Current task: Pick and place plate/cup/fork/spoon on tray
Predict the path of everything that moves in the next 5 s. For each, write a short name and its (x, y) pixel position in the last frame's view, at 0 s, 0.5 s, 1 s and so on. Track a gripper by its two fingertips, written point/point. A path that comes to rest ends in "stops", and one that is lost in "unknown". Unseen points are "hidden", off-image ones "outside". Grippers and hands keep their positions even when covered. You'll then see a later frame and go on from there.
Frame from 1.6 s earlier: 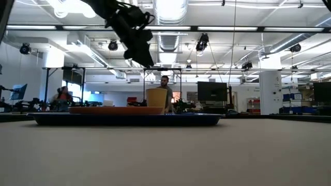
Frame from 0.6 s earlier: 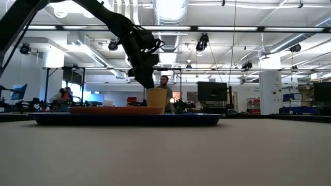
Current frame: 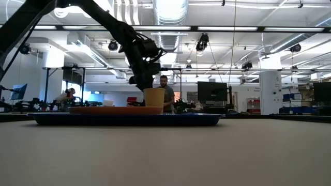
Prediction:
yellow cup: (154, 102) (130, 84) (109, 80) (98, 95) (98, 102) stops
robot's left gripper: (151, 94)/(152, 94) (145, 71)/(145, 71) (105, 71)/(105, 71) (97, 87)/(97, 87) (97, 95)/(97, 95) (99, 94)/(99, 94) (98, 92)/(100, 92) (103, 69)/(105, 68) (85, 29)/(87, 28) (76, 18)/(78, 16) (79, 22)/(81, 20)
robot's right gripper: outside outside outside (155, 3)/(155, 4) (155, 3)/(155, 3) (155, 3)/(155, 3) (155, 3)/(155, 3) (157, 15)/(158, 15) (149, 103)/(149, 103) (143, 95)/(143, 95) (135, 91)/(136, 91)

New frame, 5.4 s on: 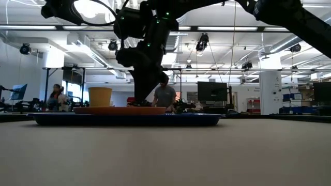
orange plate: (119, 111) (119, 111) (119, 111) (119, 111) (119, 111) (124, 111) (132, 111) stops
robot's left gripper: (79, 23)/(81, 21) (79, 23)/(81, 21) (79, 23)/(81, 21) (79, 23)/(81, 21) (78, 24)/(80, 23) (78, 24)/(80, 23) (79, 25)/(81, 23) (79, 26)/(82, 25) (79, 26)/(82, 25) (83, 30)/(83, 30) (91, 52)/(91, 52)
robot's right gripper: (138, 103)/(139, 103) (139, 104)/(139, 104) (139, 106)/(139, 106) (136, 106)/(136, 106) (126, 97)/(126, 97) (136, 112)/(137, 112) (134, 112)/(134, 112) (122, 105)/(123, 105) (115, 103)/(115, 103) (133, 50)/(133, 50) (149, 13)/(149, 13)

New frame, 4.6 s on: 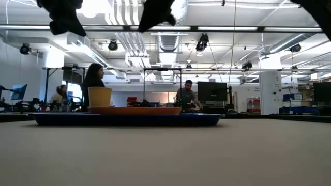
orange plate: (134, 111) (134, 111) (134, 111) (133, 111) (130, 111) (120, 111) stops
robot's left gripper: (84, 33)/(84, 33) (92, 61)/(92, 61) (109, 86)/(109, 86) (104, 109)/(104, 109) (101, 110)/(101, 110) (94, 102)/(94, 102) (106, 75)/(106, 75) (105, 62)/(105, 62) (102, 52)/(102, 52) stops
robot's right gripper: (139, 34)/(139, 34) (148, 16)/(148, 16) (148, 25)/(148, 25) (148, 24)/(148, 24) (148, 24)/(148, 24) (148, 24)/(148, 24) (161, 35)/(161, 35) (184, 84)/(184, 84) (178, 99)/(178, 99) (168, 97)/(168, 97) (170, 113)/(170, 113)

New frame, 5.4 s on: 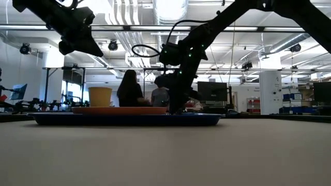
robot's left gripper: (102, 52)/(102, 52) (102, 53)/(102, 53) (102, 52)/(102, 52) (101, 54)/(101, 54) (99, 56)/(99, 56) (99, 56)/(99, 56) (99, 48)/(99, 48) (76, 6)/(76, 6) (70, 8)/(70, 8) (87, 14)/(87, 14) (83, 9)/(83, 9)
robot's right gripper: (171, 114)/(171, 114) (170, 114)/(170, 114) (170, 117)/(170, 117) (173, 118)/(173, 118) (175, 118)/(175, 118) (167, 108)/(167, 108) (151, 68)/(151, 68) (143, 12)/(143, 12) (148, 14)/(148, 14) (180, 54)/(180, 54) (205, 92)/(205, 92)

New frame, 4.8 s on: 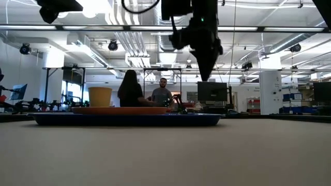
yellow cup: (100, 103) (100, 103) (100, 103) (100, 103) (103, 103) (108, 102) stops
orange plate: (119, 111) (119, 111) (119, 111) (119, 111) (119, 111) (128, 112) stops
blue tray: (126, 119) (126, 119) (126, 119) (126, 120) (128, 121) (143, 123) stops
fork: (175, 115) (175, 115) (175, 115) (175, 115) (179, 115) (195, 116) (199, 116) stops
robot's left gripper: (86, 11)/(86, 11) (81, 8)/(81, 8) (80, 12)/(80, 12) (80, 12)/(80, 12) (80, 12)/(80, 12) (80, 12)/(80, 12) (81, 15)/(81, 15) (74, 61)/(74, 61) (51, 81)/(51, 81) (50, 95)/(50, 95) (43, 105)/(43, 105)
robot's right gripper: (204, 80)/(204, 80) (199, 103)/(199, 103) (195, 112)/(195, 112) (196, 122)/(196, 122) (207, 127)/(207, 127) (241, 128)/(241, 128) (246, 107)/(246, 107) (207, 12)/(207, 12) outside stops

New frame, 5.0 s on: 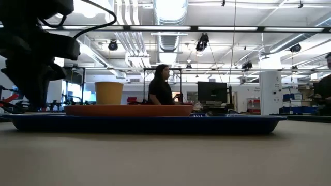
yellow cup: (109, 102) (109, 102) (109, 102) (104, 101) stops
blue tray: (144, 124) (144, 124) (144, 124) (146, 125) (148, 125) (148, 126) stops
robot's left gripper: (43, 105)/(43, 105) (32, 106)/(32, 106) (35, 116)/(35, 116) (25, 117)/(25, 117) (28, 119)/(28, 119) (43, 52)/(43, 52) (66, 35)/(66, 35) (59, 45)/(59, 45) (57, 42)/(57, 42) stops
robot's right gripper: outside outside outside outside outside outside (201, 68)/(201, 68) (169, 83)/(169, 83) (185, 95)/(185, 95) (191, 117)/(191, 117) (195, 119)/(196, 119)

